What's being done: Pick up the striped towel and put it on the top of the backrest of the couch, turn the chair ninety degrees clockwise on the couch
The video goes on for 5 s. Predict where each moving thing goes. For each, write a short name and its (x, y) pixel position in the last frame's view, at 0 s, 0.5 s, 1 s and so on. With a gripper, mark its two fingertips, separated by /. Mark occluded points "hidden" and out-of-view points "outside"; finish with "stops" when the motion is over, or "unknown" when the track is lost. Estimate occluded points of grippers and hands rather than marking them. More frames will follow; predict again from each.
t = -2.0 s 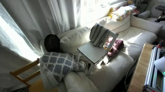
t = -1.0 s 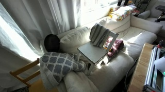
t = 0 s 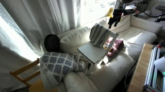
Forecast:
grey striped towel: (100, 35) (100, 35) (99, 35) (99, 35) (99, 35) (99, 35) (99, 35) (99, 35) (100, 34) (99, 30) (92, 25)
gripper: (115, 27)/(110, 29) (112, 29)/(107, 31) (109, 31)/(106, 32) (108, 31)/(106, 32) (107, 30)/(106, 30) (107, 30)/(106, 30) (108, 29)/(105, 30) (107, 29)/(106, 29) (106, 27)/(106, 27) (103, 18)/(103, 18) (91, 10)/(90, 10)

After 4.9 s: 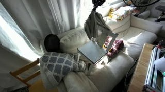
grey striped towel: (95, 25) (86, 24) (86, 23) (82, 21) (72, 22) (74, 22) (71, 20) (74, 23) (75, 26) (74, 27) (74, 28)
gripper: (94, 11)/(94, 11) (87, 10)/(87, 10) (86, 9)/(86, 9) (76, 7)/(76, 7) (71, 8)/(71, 8) (69, 8)/(69, 8) (70, 6)/(70, 6) (71, 12)/(71, 11) (74, 16)/(73, 14) (80, 16)/(75, 13) (85, 18)/(78, 17)

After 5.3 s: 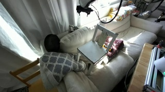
gripper: (87, 16)/(80, 15) (91, 14)/(84, 13) (101, 12)/(93, 13) (103, 13)/(96, 13) (107, 17)/(101, 19) (113, 25)/(109, 27) (114, 28)/(110, 30) (113, 30)/(110, 32) (111, 33)/(107, 35) (109, 35)/(107, 36) (108, 35)/(107, 36)

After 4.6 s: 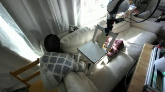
small white wooden chair: (97, 49) (97, 49) (97, 47) (98, 46) (99, 45) (99, 45) (98, 47) (97, 47) (97, 47) (99, 47) (101, 50)
gripper: (109, 35)/(107, 36) (108, 35)/(107, 36) (108, 34)/(107, 34) (111, 32)/(109, 32) (112, 30)/(111, 30) (112, 32)/(110, 32) (111, 33)/(109, 33) (108, 34)/(106, 34) (110, 32)/(108, 32) (111, 31)/(109, 30) (112, 35)/(110, 34)

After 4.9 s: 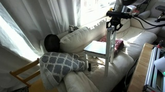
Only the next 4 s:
small white wooden chair: (102, 50) (100, 50) (100, 50) (99, 51) (99, 52) stops
gripper: (113, 34)/(110, 33) (111, 34)/(108, 33) (109, 34)/(107, 33) (108, 36)/(106, 35) (109, 37)/(104, 35) (113, 38)/(104, 35) (115, 29)/(105, 28) (115, 20)/(105, 19) (115, 17)/(106, 18)

